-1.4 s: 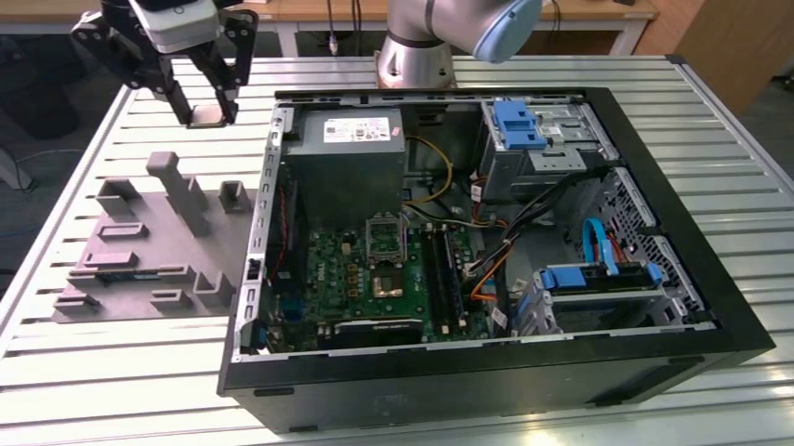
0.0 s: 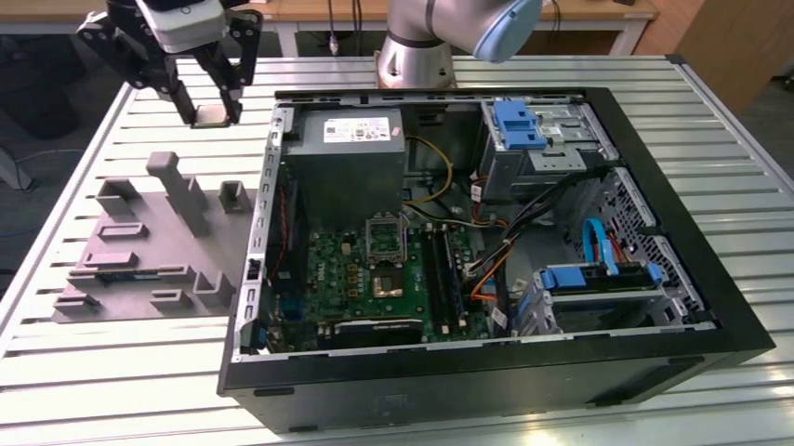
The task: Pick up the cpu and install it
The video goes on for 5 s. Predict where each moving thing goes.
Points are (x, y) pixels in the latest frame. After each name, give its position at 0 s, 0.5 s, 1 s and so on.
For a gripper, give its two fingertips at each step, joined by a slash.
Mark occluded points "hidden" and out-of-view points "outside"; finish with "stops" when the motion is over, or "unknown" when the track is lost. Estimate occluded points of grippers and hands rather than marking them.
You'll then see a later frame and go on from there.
silver square CPU chip: (211, 116) (213, 116) (214, 116) (216, 116) (218, 116) (220, 115) (223, 115) (226, 115) (231, 115) (238, 115) (244, 115)
gripper: (236, 124)/(197, 126) (237, 124)/(198, 126) (239, 124)/(200, 126) (241, 123)/(202, 126) (243, 123)/(204, 125) (245, 123)/(206, 125) (247, 123)/(209, 125) (251, 123)/(212, 125) (256, 123)/(217, 125) (262, 122)/(224, 124) (269, 122)/(230, 124)

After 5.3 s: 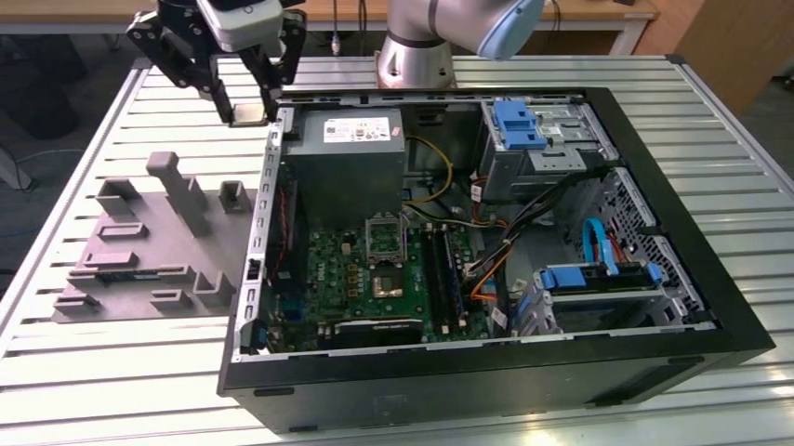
silver square CPU chip: (248, 114) (254, 114) (260, 114) (266, 114) (270, 114) (275, 113) (279, 113) (285, 113) (290, 113) (295, 113) (300, 113)
gripper: (272, 122)/(234, 124) (278, 122)/(240, 124) (283, 121)/(245, 123) (288, 121)/(250, 123) (293, 121)/(255, 123) (298, 121)/(260, 123) (303, 120)/(264, 122) (307, 120)/(269, 122) (312, 120)/(274, 122) (318, 119)/(281, 122) (323, 119)/(285, 121)

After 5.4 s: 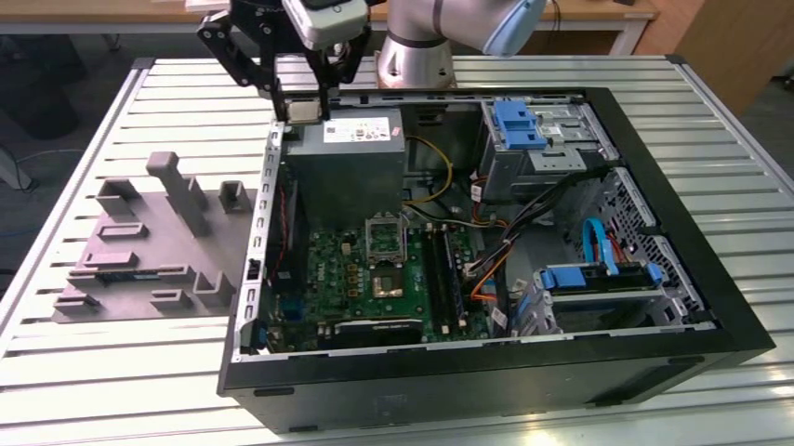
silver square CPU chip: (304, 113) (309, 113) (315, 113) (322, 112) (330, 112) (338, 112) (347, 111) (356, 111) (356, 111) (356, 116) (356, 123)
gripper: (326, 119)/(288, 121) (330, 119)/(292, 121) (335, 119)/(298, 121) (342, 118)/(305, 120) (350, 118)/(313, 120) (360, 117)/(322, 119) (370, 117)/(333, 119) (376, 117)/(339, 119) (377, 117)/(339, 119) (377, 120)/(339, 123) (378, 128)/(340, 130)

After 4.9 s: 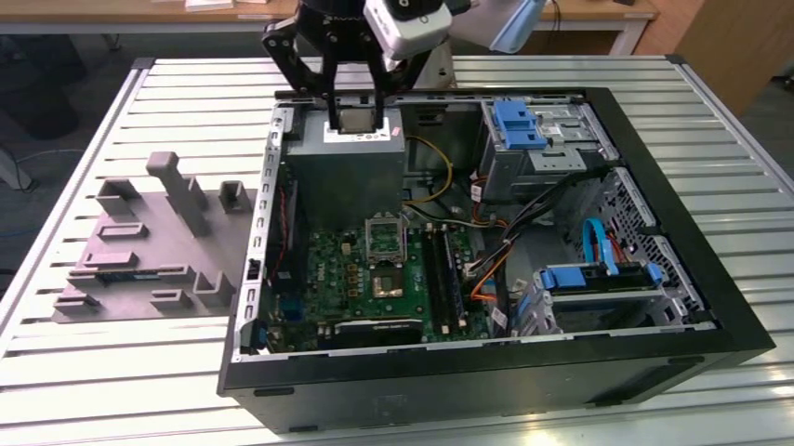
silver square CPU chip: (356, 121) (373, 123) (384, 123) (385, 123) (386, 123) (387, 123) (388, 138) (390, 149) (390, 155) (390, 159) (390, 165)
gripper: (378, 127)/(340, 129) (392, 129)/(354, 131) (405, 128)/(367, 130) (406, 128)/(368, 130) (407, 128)/(369, 130) (407, 129)/(370, 131) (410, 144)/(372, 146) (411, 156)/(374, 158) (411, 163)/(374, 165) stops

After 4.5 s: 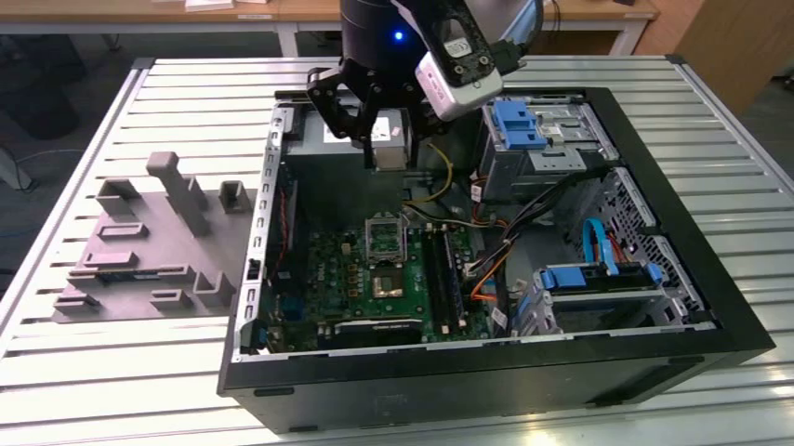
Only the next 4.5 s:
silver square CPU chip: (390, 159) (390, 165) (390, 171) (391, 182) (393, 190) (393, 197) (393, 203) (393, 208) (393, 214) (393, 219)
gripper: (411, 163)/(374, 166) (411, 164)/(374, 166) (411, 175)/(374, 177) (413, 189)/(376, 191) (414, 197)/(378, 199) (415, 203)/(379, 205) (415, 208)/(380, 211) (415, 213)/(380, 216) (414, 219)/(380, 221) (414, 223)/(381, 226)

